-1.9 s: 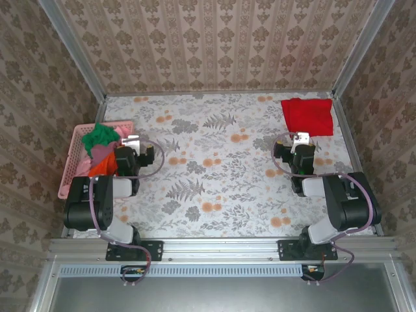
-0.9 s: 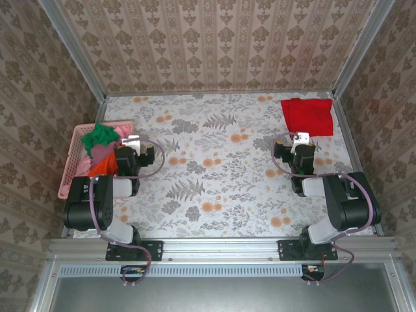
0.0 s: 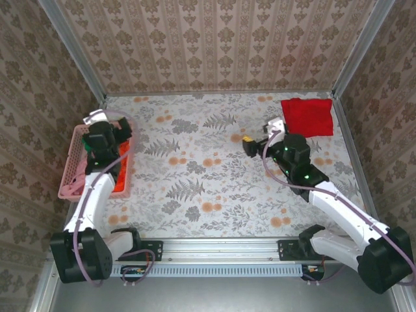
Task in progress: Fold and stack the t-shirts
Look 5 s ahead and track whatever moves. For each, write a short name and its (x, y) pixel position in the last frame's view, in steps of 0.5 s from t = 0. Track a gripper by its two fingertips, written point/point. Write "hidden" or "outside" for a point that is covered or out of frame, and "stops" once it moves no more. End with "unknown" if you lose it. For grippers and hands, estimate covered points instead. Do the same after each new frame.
orange t-shirt: (108, 170) (108, 170) (108, 170) (110, 165) (114, 151) (136, 133) (179, 128) (209, 127) (199, 136) (191, 139) (197, 128)
robot's left gripper: (95, 130)/(120, 121) (91, 180)/(107, 161) (100, 182)/(104, 176) (95, 165)/(95, 165) (92, 116)/(92, 116) (127, 67)/(127, 67) (191, 59)/(192, 59) (167, 107)/(167, 107) (156, 124)/(156, 124) (153, 125)/(153, 124) (152, 105)/(152, 105)
robot's right gripper: (246, 136)/(269, 125) (210, 150)/(227, 132) (193, 162)/(206, 140) (193, 164)/(205, 142) (194, 166)/(207, 144) (201, 166)/(215, 145) (225, 150)/(245, 135) (241, 144)/(262, 137) (233, 155)/(247, 153) (233, 154)/(233, 154) (258, 103)/(259, 103)

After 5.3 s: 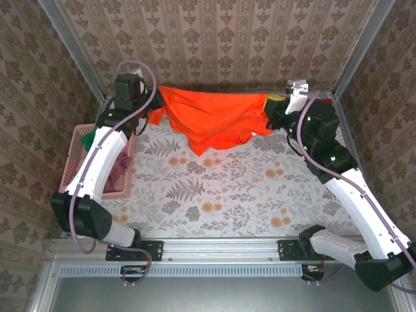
orange t-shirt: (211, 116) (212, 117) (213, 75) (210, 102) (208, 130) (207, 141) (208, 142) (210, 144) (211, 145) (211, 145) (214, 146)
robot's left gripper: (158, 94)/(158, 94) (161, 90)/(161, 90) (152, 59)/(152, 59) (145, 137)/(165, 127) (152, 180)/(170, 171) (176, 196)/(185, 189) (184, 191)/(184, 191) (167, 180)/(168, 180) (146, 197)/(160, 187) (152, 200)/(159, 194) (164, 177)/(172, 173)
robot's right gripper: (267, 97)/(267, 97) (271, 90)/(271, 90) (279, 63)/(279, 63) (258, 131)/(278, 132) (244, 150)/(263, 150) (276, 152)/(288, 157) (279, 160)/(279, 160) (272, 182)/(272, 182) (270, 166)/(282, 173) (267, 167)/(273, 170) (255, 139)/(259, 141)

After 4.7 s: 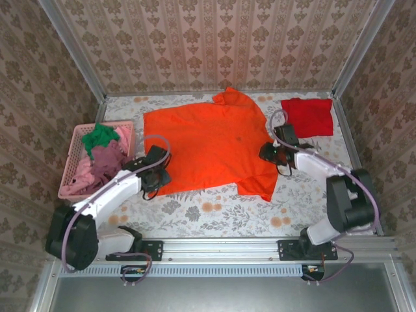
orange t-shirt: (211, 145) (217, 147) (220, 151) stops
robot's left gripper: (155, 184)/(163, 179) (166, 178)/(174, 174) (167, 181)/(177, 176) (154, 184)/(167, 175) (149, 198)/(155, 189) (151, 195)/(155, 188) (149, 199)/(153, 191) (149, 201)/(154, 194) (149, 196)/(154, 189) (153, 193)/(153, 193) (153, 193)/(153, 193)
robot's right gripper: (262, 154)/(268, 156) (257, 143)/(261, 145) (268, 155)/(273, 158) (265, 143)/(273, 148) (266, 146)/(274, 151) (267, 147)/(275, 152) (269, 147)/(277, 152) (269, 149)/(277, 154) (270, 151)/(278, 156) (274, 153)/(282, 158) (277, 194)/(285, 198)

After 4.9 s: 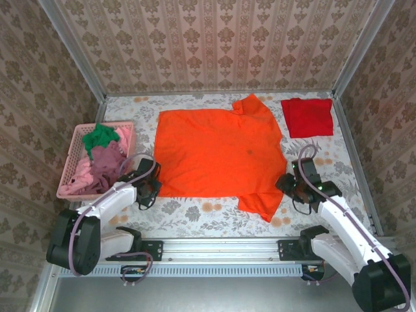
orange t-shirt: (222, 153) (222, 153) (222, 154) (221, 154) (219, 147) (218, 141) stops
robot's left gripper: (153, 193)/(153, 193) (152, 193)/(152, 193) (150, 194)/(150, 194) (147, 187)/(147, 187) (144, 175)/(144, 175) (146, 163)/(146, 163) (147, 155)/(147, 155) (148, 150)/(149, 150) (150, 145)/(151, 145) (152, 147)/(152, 147) (154, 149)/(154, 148)
robot's right gripper: (280, 183)/(288, 189) (271, 208)/(276, 211) (275, 208)/(275, 208) (276, 193)/(276, 193) (270, 165)/(270, 165) (275, 153)/(275, 153) (275, 148)/(275, 148) (274, 144)/(274, 144) (275, 141)/(275, 141) (273, 140)/(273, 140) (271, 141)/(272, 141)

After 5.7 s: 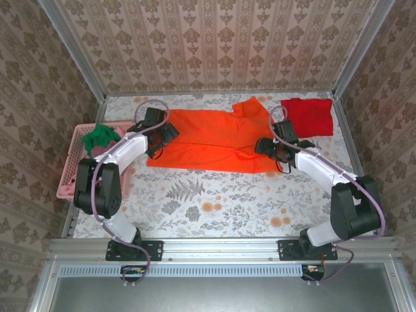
orange t-shirt: (218, 138) (218, 138) (217, 146) (216, 148) (216, 149) (216, 149) (216, 149) (216, 149) (216, 151) (218, 156) (219, 160)
robot's left gripper: (155, 149)/(172, 134) (159, 161)/(175, 147) (156, 171)/(171, 157) (158, 174)/(174, 159) (157, 175)/(174, 162) (158, 164)/(176, 153) (158, 166)/(176, 155) (158, 167)/(175, 156) (160, 167)/(176, 156) (161, 161)/(178, 149) (158, 157)/(173, 145)
robot's right gripper: (260, 147)/(275, 152) (266, 165)/(276, 170) (271, 172)/(282, 177) (261, 168)/(273, 173) (273, 169)/(284, 176) (242, 166)/(253, 172) (236, 157)/(245, 162) (237, 167)/(237, 167) (229, 164)/(238, 166) (250, 152)/(260, 157) (259, 159)/(267, 163)

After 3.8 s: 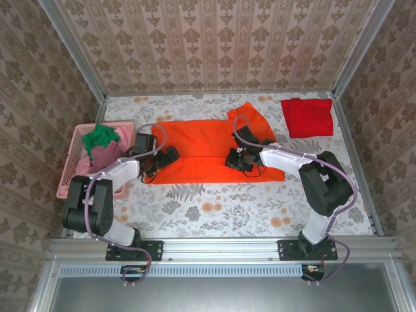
orange t-shirt: (216, 149) (217, 154) (219, 158) (220, 163) (221, 167) (221, 170) (225, 169) (233, 167) stops
robot's left gripper: (159, 168)/(176, 156) (160, 166)/(177, 155) (157, 156)/(172, 144) (160, 171)/(175, 159) (150, 150)/(169, 140) (148, 135)/(167, 127) (150, 135)/(170, 127) (153, 132)/(171, 127) (162, 132)/(171, 129) (166, 136)/(172, 134) (171, 135)/(171, 135)
robot's right gripper: (228, 164)/(232, 166) (239, 156)/(249, 160) (256, 156)/(265, 160) (264, 173)/(273, 177) (263, 153)/(284, 160) (254, 126)/(269, 131) (253, 146)/(267, 152) (258, 139)/(274, 145) (259, 134)/(274, 140) stops

